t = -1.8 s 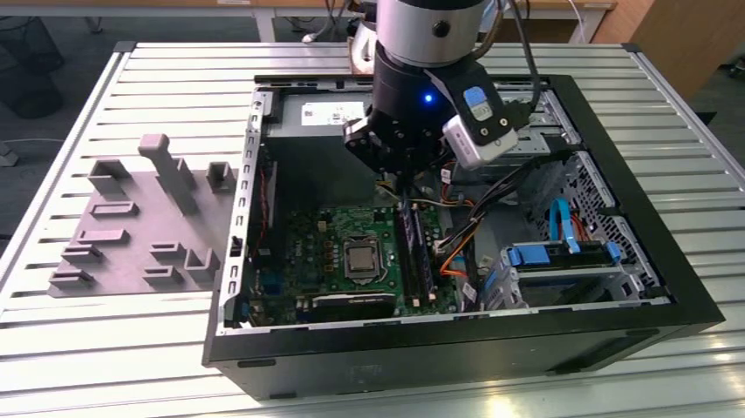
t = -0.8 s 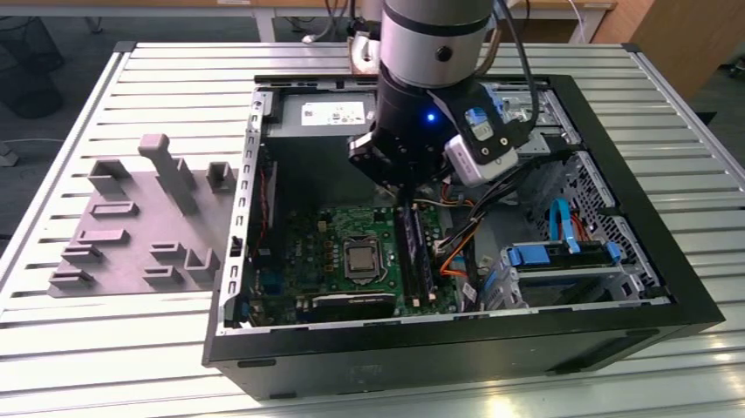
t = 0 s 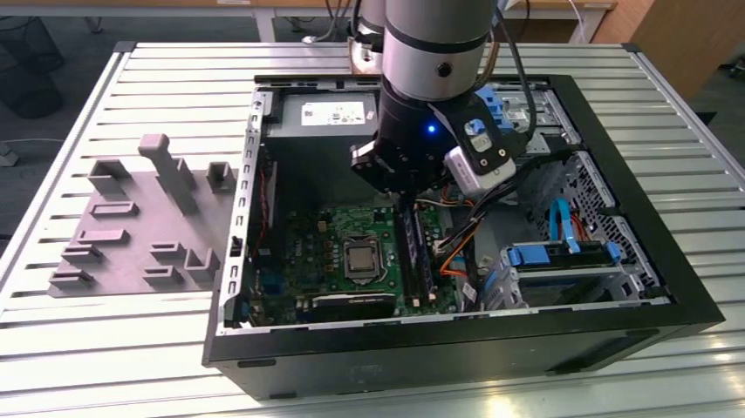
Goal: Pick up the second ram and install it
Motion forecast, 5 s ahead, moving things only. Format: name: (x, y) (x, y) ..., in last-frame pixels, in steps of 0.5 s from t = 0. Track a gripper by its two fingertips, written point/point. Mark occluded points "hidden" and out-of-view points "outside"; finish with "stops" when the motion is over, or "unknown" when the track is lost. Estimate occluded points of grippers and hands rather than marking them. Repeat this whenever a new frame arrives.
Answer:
black RAM stick: (410, 224) (411, 227) (411, 230) (412, 232) (412, 235) (412, 236) (413, 239) (413, 242) stops
gripper: (408, 215)/(404, 215) (409, 215)/(405, 216) (411, 219)/(408, 219) (412, 223)/(408, 223) (412, 225)/(408, 226) (413, 227)/(410, 227) (414, 230)/(410, 230) (415, 234)/(411, 234) (415, 234)/(411, 234) (415, 238)/(411, 238) (415, 241)/(412, 241)

